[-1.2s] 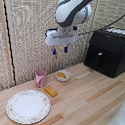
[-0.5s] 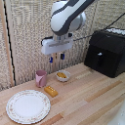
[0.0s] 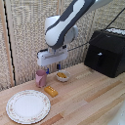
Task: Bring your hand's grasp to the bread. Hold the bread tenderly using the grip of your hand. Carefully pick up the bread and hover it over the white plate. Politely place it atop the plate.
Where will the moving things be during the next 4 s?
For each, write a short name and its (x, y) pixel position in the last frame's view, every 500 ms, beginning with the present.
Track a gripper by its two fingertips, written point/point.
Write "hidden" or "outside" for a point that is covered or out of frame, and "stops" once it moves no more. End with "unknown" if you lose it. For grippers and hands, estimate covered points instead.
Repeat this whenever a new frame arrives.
golden bread loaf: (51, 91) (51, 91) (51, 91) (51, 91) (51, 89) (49, 77) (40, 77) (32, 93) (31, 104)
gripper: (59, 69)/(49, 72) (58, 79)/(48, 83) (58, 87)/(48, 91) (57, 91)/(48, 95) (56, 90)/(50, 93) (53, 77)/(46, 79) (43, 76)/(36, 79) (35, 91)/(27, 95) (33, 104)/(25, 107)

